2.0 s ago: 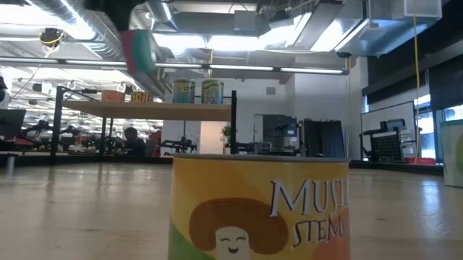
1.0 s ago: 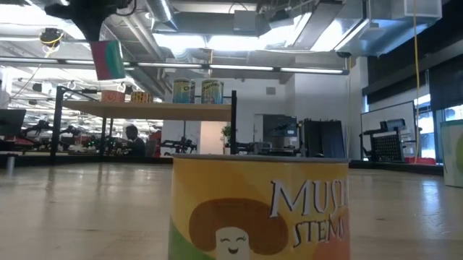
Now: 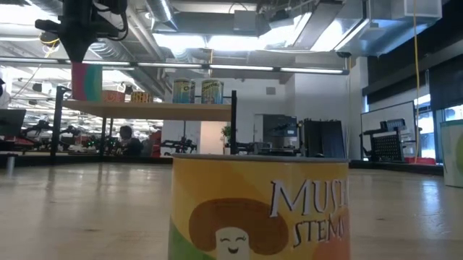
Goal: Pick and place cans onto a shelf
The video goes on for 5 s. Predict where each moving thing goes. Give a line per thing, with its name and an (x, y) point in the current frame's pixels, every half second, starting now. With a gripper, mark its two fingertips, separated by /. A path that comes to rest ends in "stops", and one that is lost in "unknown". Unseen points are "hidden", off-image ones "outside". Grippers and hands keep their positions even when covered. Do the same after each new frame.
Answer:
pink and green can: (87, 82) (85, 82) (86, 82) (86, 82) (86, 82) (88, 83) (93, 84) stops
robot's left gripper: (78, 66)/(78, 66) (77, 70)/(79, 70) (82, 63)/(84, 63) (92, 46)/(92, 46) (67, 64)/(67, 64) (71, 67)/(71, 67) (85, 71)/(85, 71) (89, 41)/(89, 41) (82, 15)/(82, 15) stops
robot's right gripper: outside outside outside outside outside outside outside outside outside outside (462, 108)/(459, 112)

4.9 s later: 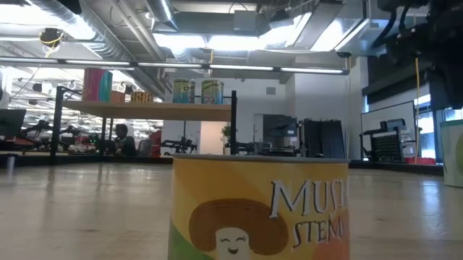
mixed vegetables can: (460, 154) (460, 154) (456, 152) (400, 107) (329, 63) (255, 47) (233, 67) (228, 115) (231, 142) (229, 140) (227, 139)
robot's left gripper: (81, 14)/(81, 14) (81, 14)/(81, 14) (81, 13)/(81, 13) outside outside outside outside outside outside outside outside
robot's right gripper: outside (462, 126)/(457, 128) (456, 137)/(455, 137) (399, 100)/(399, 100) (329, 42)/(329, 42) (260, 23)/(260, 23) (243, 50)/(243, 50) (233, 92)/(233, 92) (234, 123)/(234, 123) (232, 122)/(233, 124) (230, 122)/(230, 124)

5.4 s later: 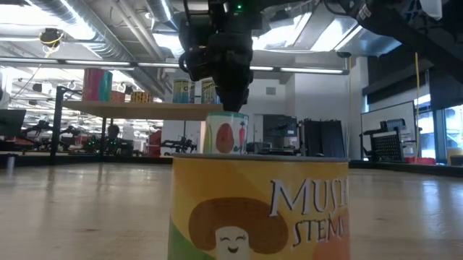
mixed vegetables can: (226, 139) (218, 138) (216, 143) (216, 143) (216, 143) (216, 143) (216, 143) (216, 143) (218, 143) stops
robot's left gripper: outside outside outside outside outside outside (164, 41)/(156, 37) (200, 94)/(192, 92) (207, 114)/(200, 113) (206, 113)/(199, 113) (213, 115)/(207, 115)
robot's right gripper: (229, 121)/(230, 123) (224, 121)/(224, 122) (214, 104)/(215, 109) (236, 37)/(235, 44) outside outside outside outside stops

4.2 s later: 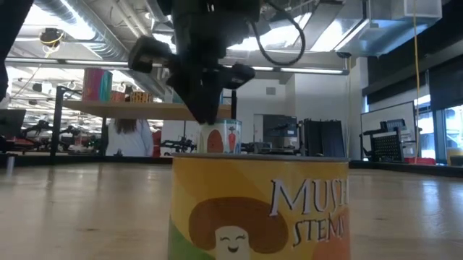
mixed vegetables can: (220, 144) (221, 144) (221, 144) (221, 144) (227, 144) (222, 144) (210, 131) (195, 100) (179, 68) (156, 60) (146, 70)
robot's left gripper: (210, 123)/(203, 123) (207, 110)/(201, 110) (214, 115)/(208, 115) (219, 115)/(213, 115) (222, 125)/(217, 126) (221, 134)/(220, 134) (190, 88)/(190, 88) (185, 21)/(185, 21) (179, 11)/(179, 11) (162, 43)/(162, 43) (137, 44)/(137, 44)

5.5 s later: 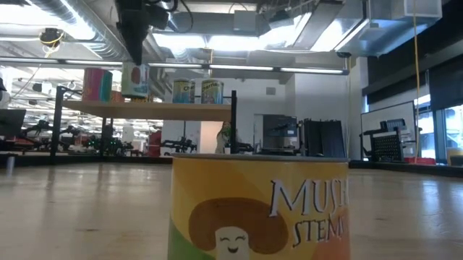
robot's left gripper: (139, 64)/(139, 64) (136, 70)/(136, 70) (138, 70)/(138, 70) (137, 61)/(137, 61) (137, 26)/(137, 25) outside outside outside outside outside outside

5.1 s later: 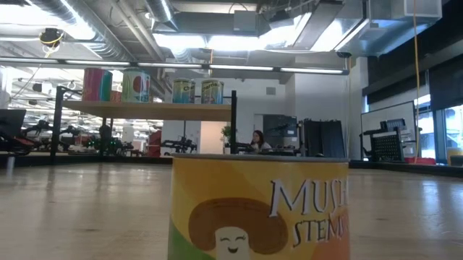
teal tuna can: hidden hidden hidden hidden (63, 7) (79, 41) (106, 96) (133, 152) (140, 164) stops
robot's left gripper: outside outside outside outside outside (100, 35)/(100, 35) (141, 101)/(141, 101) (146, 151)/(146, 151) (150, 157)/(150, 156) (162, 123)/(161, 122) (188, 18)/(187, 16)

